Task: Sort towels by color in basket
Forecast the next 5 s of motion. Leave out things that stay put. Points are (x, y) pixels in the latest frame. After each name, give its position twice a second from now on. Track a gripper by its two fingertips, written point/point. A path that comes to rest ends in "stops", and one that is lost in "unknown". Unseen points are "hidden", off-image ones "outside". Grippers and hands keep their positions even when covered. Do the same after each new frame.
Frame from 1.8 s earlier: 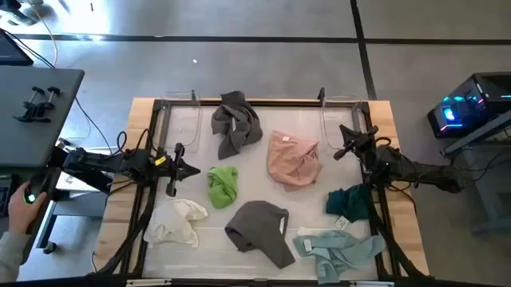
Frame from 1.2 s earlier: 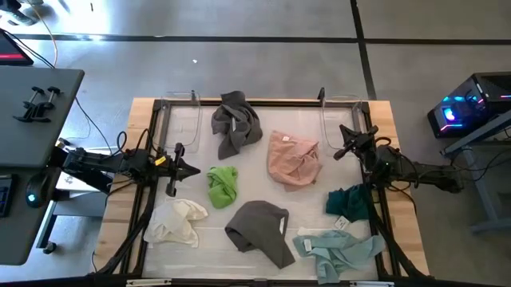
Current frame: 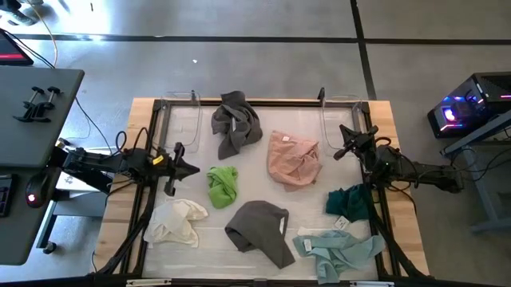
robot's left gripper: (200, 170)/(200, 170) (198, 161)/(198, 162) (217, 163)/(217, 163) (222, 176)/(222, 176) (203, 183)/(203, 183) (191, 198)/(191, 198) (188, 197)/(189, 202) (182, 196)/(185, 208) (177, 203)/(181, 215) (179, 209)/(181, 223) (180, 210)/(180, 223)

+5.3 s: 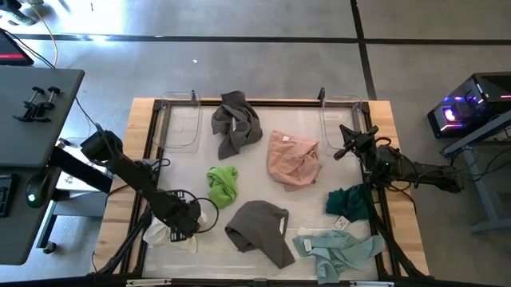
white towel: (174, 227) (179, 224) (184, 222) (192, 213) (211, 183) (206, 149) (185, 115) (180, 105) (180, 111) (180, 122) (180, 124)
robot's left gripper: (183, 212)/(183, 222) (187, 215)/(187, 216) (192, 212)/(192, 213) (195, 205)/(195, 206) (203, 174)/(203, 175) (196, 139)/(197, 140) (176, 107)/(177, 108) (167, 100)/(168, 101) (174, 105)/(176, 106) (174, 109)/(181, 114) (173, 112)/(180, 118)

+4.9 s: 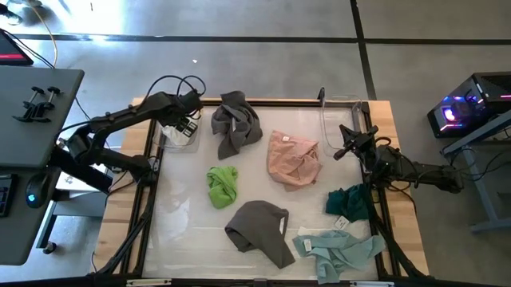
robot's left gripper: (171, 115)/(179, 121) (179, 113)/(182, 115) (183, 122)/(183, 122) (180, 114)/(183, 116) (188, 110)/(193, 114) (210, 127)/(213, 131) (221, 150)/(222, 155) stops
robot's right gripper: (340, 125)/(340, 125) (340, 125)/(340, 125) (340, 125)/(340, 125) (340, 125)/(340, 125) (340, 125)/(340, 125) (340, 126)/(340, 125) (340, 125)/(340, 125) (340, 125)/(340, 125) (340, 125)/(340, 125) (337, 127)/(337, 127) (325, 151)/(325, 151)

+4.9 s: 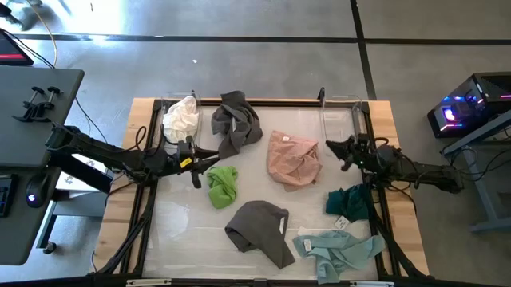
dark teal towel: (349, 203) (349, 203) (349, 203) (349, 203) (349, 203) (349, 203) (349, 203) (349, 203) (349, 204) (344, 202) (334, 196)
robot's left gripper: (219, 153)/(220, 158) (222, 163)/(222, 168) stops
robot's right gripper: (325, 144)/(325, 144) (333, 166)/(333, 166) (343, 170)/(343, 170) (358, 161)/(358, 161) (314, 163)/(314, 163) (287, 184)/(287, 182) (310, 226)/(311, 213) (336, 205)/(340, 192) (335, 205)/(341, 195) (335, 206)/(336, 204) (330, 203)/(331, 203)

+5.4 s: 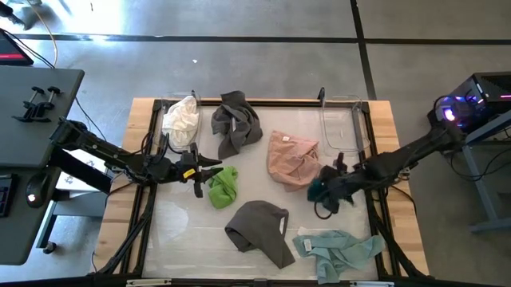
dark teal towel: (327, 191) (333, 159) (339, 127) stops
robot's right gripper: (318, 188)/(318, 187) (326, 133)/(326, 133) (341, 114)/(341, 114) (340, 110)/(341, 109) (336, 117)/(337, 117) (332, 119)/(340, 119) (332, 119)/(340, 119) (347, 133)/(352, 132) (341, 139)/(345, 137) (340, 130)/(347, 127) (311, 140)/(316, 133)

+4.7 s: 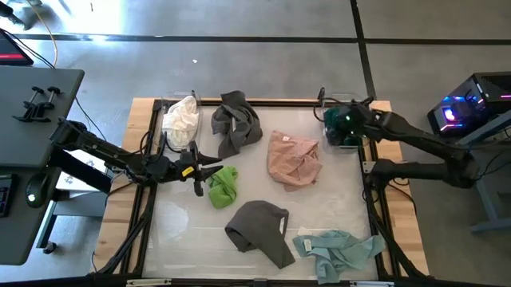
pink towel: (294, 160) (294, 160) (294, 160) (291, 162) (273, 171) (270, 174) (266, 176) (266, 178) (267, 179) (267, 180) (257, 175)
robot's left gripper: (222, 161)/(223, 166) (222, 161)/(223, 166) (222, 161)/(223, 166) (222, 162)/(223, 167) (223, 167)/(223, 170) (232, 182)/(232, 186) (258, 177)/(258, 189) (274, 170)/(275, 182) (272, 165)/(274, 176) (271, 179)/(271, 179) (259, 172)/(259, 172)
robot's right gripper: (332, 130)/(339, 126) (298, 155)/(301, 148) (290, 164)/(295, 153) (291, 167)/(294, 161) (276, 172)/(277, 171) (260, 170)/(261, 169) (266, 173)/(266, 172) (266, 173)/(266, 172) (266, 179)/(266, 178) (266, 184)/(266, 181) (277, 191)/(275, 182)

